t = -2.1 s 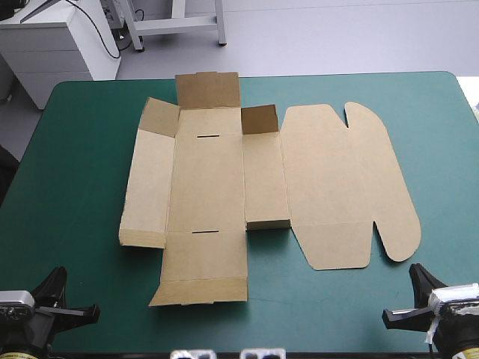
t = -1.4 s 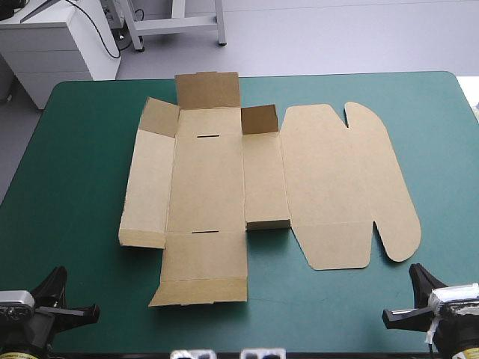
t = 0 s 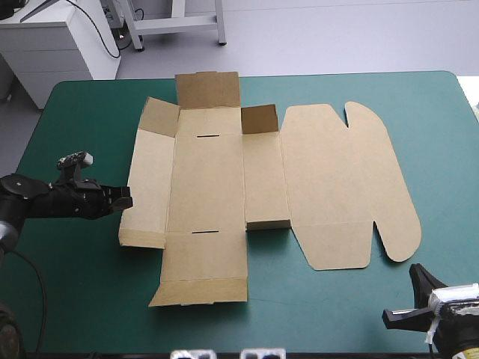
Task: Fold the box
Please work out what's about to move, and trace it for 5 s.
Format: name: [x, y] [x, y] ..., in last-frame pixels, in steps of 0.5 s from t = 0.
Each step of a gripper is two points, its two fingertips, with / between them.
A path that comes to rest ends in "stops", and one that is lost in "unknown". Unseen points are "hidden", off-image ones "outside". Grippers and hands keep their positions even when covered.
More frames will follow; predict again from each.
brown cardboard box: [258, 187] [258, 187] [258, 187] [258, 187] [260, 187] [261, 194] [262, 206] [246, 199] [249, 204] [267, 211] [262, 240]
left gripper: [130, 200]/[132, 204] [123, 195]/[120, 202] [133, 198]/[110, 210] [153, 197]/[129, 211] [159, 205]/[142, 212] [153, 198]/[147, 199] [148, 181]/[143, 179] [153, 144]/[149, 141] [183, 139]/[181, 135] [224, 146]/[222, 142] [202, 158]/[201, 152]

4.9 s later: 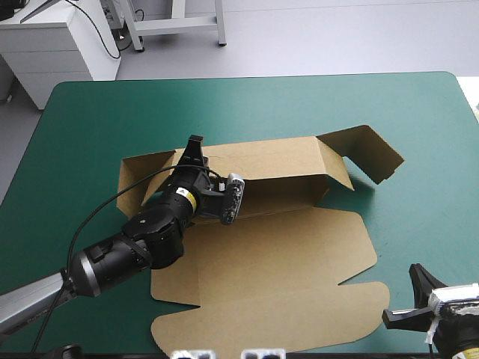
brown cardboard box: [262, 241] [260, 237] [261, 237] [261, 237] [262, 236] [261, 236] [257, 239] [254, 240] stops
left gripper: [201, 159]/[200, 153] [207, 149]/[207, 143] stops
right gripper: [412, 265]/[418, 264] [412, 265]/[418, 264] [392, 214]/[396, 215] [371, 163]/[374, 166] [350, 112]/[351, 116] [355, 121]/[357, 126] [354, 143]/[356, 148] [346, 162]/[350, 166] [338, 174]/[342, 175] [330, 185]/[334, 184] [308, 198]/[339, 182]

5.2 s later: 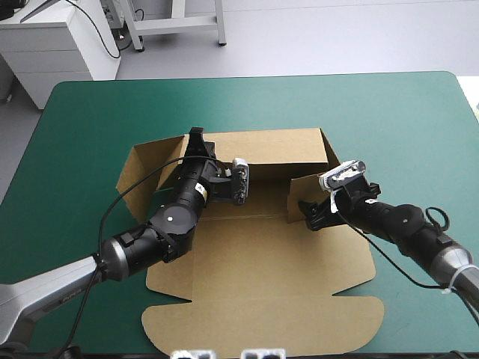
left gripper: [209, 149]/[209, 143] [209, 149]/[209, 143] [210, 153]/[211, 142] [207, 158]/[209, 136] [209, 165]/[212, 137] [214, 194]/[216, 172] [210, 207]/[212, 191] [158, 198]/[159, 183] [106, 184]/[106, 173] [107, 186]/[107, 179] [108, 184]/[108, 179]
right gripper: [299, 203]/[342, 180] [307, 184]/[331, 171] [316, 179]/[328, 172] [315, 180]/[327, 172] [314, 180]/[325, 173] [314, 180]/[325, 173] [314, 180]/[325, 173] [314, 180]/[325, 173] [314, 180]/[325, 173] [316, 180]/[325, 174] [308, 173]/[317, 170]

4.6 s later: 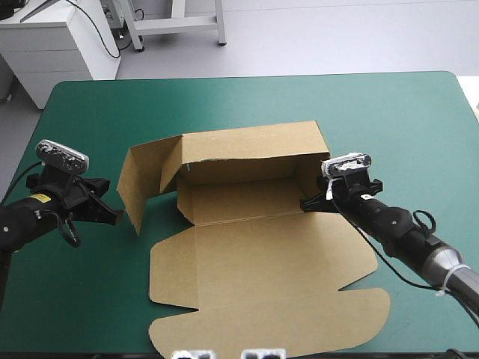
brown cardboard box: [252, 238] [251, 233] [252, 230] [262, 240] [265, 239] [267, 229] [268, 227] [267, 228] [267, 228] [267, 228] [271, 231]
right gripper: [317, 179]/[326, 174] [307, 173]/[316, 169] [302, 167]/[311, 165] [315, 167]/[324, 167] [320, 167]/[329, 167] [317, 145]/[326, 146] [308, 149]/[328, 149] [302, 161]/[333, 158] [305, 166]/[332, 163] [308, 172]/[331, 169] [312, 175]/[330, 172]

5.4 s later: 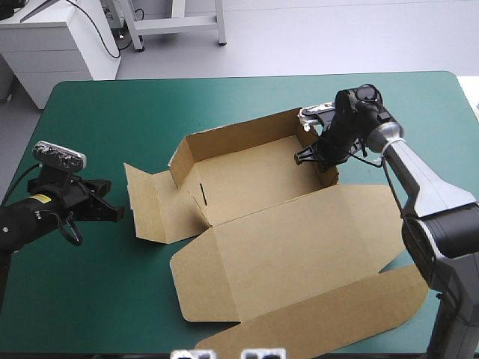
brown cardboard box: [286, 242] [307, 205] [294, 186] [282, 189] [295, 192] [305, 189] [308, 190] [310, 192] [309, 192] [308, 189] [301, 186]
left gripper: [110, 186]/[111, 181] [102, 180]/[102, 174] [111, 173]/[111, 168] [137, 159]/[137, 154] [162, 150]/[162, 144] [181, 147]/[181, 142] [190, 143]/[190, 137] [195, 138]/[194, 131] [198, 137]/[197, 130] [203, 136]/[200, 135] [200, 118]/[190, 136]
right gripper: [320, 171]/[330, 168] [356, 138]/[364, 136] [354, 125]/[362, 125] [334, 127]/[342, 127] [335, 128]/[343, 127] [340, 126]/[349, 125] [342, 128]/[350, 126] [344, 129]/[352, 128] [344, 129]/[352, 128] [343, 127]/[351, 126] [339, 126]/[348, 124]

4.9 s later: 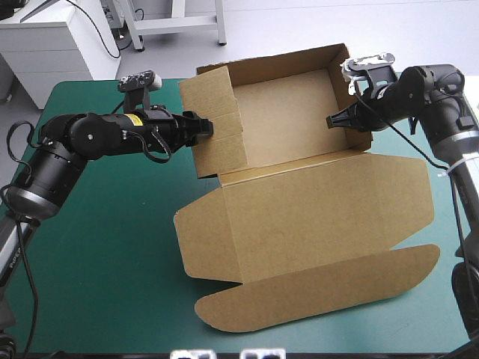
brown cardboard box: [303, 185] [292, 189] [292, 189] [283, 189] [283, 188] [284, 188] [275, 198] [272, 220] [270, 236] [268, 240] [263, 245]
left gripper: [201, 117]/[190, 135] [199, 119]/[188, 139] [213, 143]/[188, 152] [213, 141]/[186, 149] [211, 139]/[188, 146] [207, 140]/[194, 144] [201, 147]/[192, 149] [207, 160]/[195, 162] [208, 175]/[194, 176] [212, 175]/[198, 175] [215, 171]/[200, 171]
right gripper: [342, 125]/[350, 123] [330, 129]/[338, 127] [328, 130]/[336, 128] [324, 131]/[332, 129] [324, 129]/[332, 128] [326, 127]/[334, 126] [321, 135]/[329, 133] [326, 158]/[334, 156] [322, 180]/[331, 177] [316, 183]/[335, 178] [305, 184]/[340, 177]

